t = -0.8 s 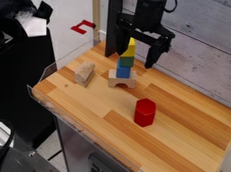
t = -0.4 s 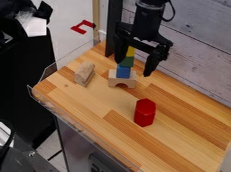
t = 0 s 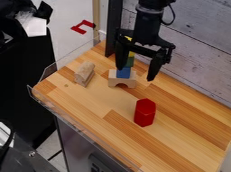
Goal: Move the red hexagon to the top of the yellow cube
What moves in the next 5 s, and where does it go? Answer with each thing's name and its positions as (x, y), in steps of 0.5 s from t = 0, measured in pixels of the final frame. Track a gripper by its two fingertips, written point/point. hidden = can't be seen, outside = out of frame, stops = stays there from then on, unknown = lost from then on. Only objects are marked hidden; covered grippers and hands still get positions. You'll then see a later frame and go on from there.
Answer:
red hexagonal block: (145, 112) (145, 112) (145, 112) (145, 112) (145, 112) (145, 112) (145, 109) (146, 99) (146, 89) (142, 64) (137, 39)
black robot gripper: (120, 69)/(149, 80) (123, 85)/(154, 92) (129, 96)/(160, 99) (130, 104)/(161, 107) (131, 108)/(161, 111) (132, 110)/(161, 114) (132, 106)/(160, 111) (133, 97)/(159, 102) (135, 88)/(159, 93) (130, 62)/(154, 67) (124, 37)/(149, 41)

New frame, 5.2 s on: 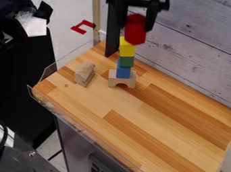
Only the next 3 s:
red hexagonal block: (135, 29) (132, 30) (129, 31) (126, 32) stops
black robot gripper: (122, 27)/(148, 31) (119, 28)/(144, 32) (116, 29)/(140, 33) (114, 30)/(137, 35) (113, 28)/(139, 32) (112, 24)/(142, 28) (112, 22)/(144, 26)

